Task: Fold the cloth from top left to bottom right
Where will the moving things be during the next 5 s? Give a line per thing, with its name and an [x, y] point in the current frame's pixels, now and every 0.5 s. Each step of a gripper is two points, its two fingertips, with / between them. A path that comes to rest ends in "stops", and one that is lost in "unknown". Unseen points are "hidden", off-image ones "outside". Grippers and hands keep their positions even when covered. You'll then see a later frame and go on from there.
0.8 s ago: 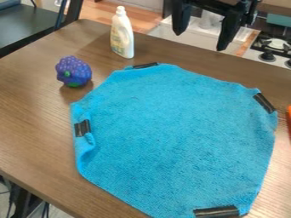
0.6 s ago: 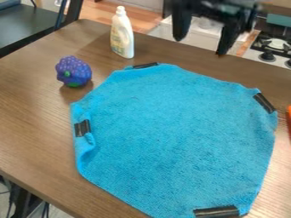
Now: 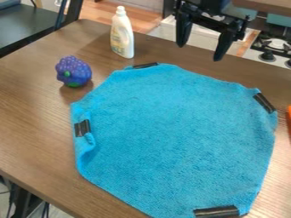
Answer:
blue cloth with black tape: [175, 138] [175, 138] [175, 138] [175, 138] [175, 138] [174, 137] [173, 136] [172, 137] [173, 141] [174, 146] [176, 152]
black robot gripper: [181, 46]/[216, 61] [151, 36]/[177, 52] [110, 22]/[131, 37] [122, 45]/[139, 62] [127, 51]/[142, 68] [130, 57]/[142, 69] [133, 64]/[141, 71] [138, 72]/[143, 75] [151, 89]/[156, 91] [163, 105]/[168, 107] [174, 135]/[179, 138]

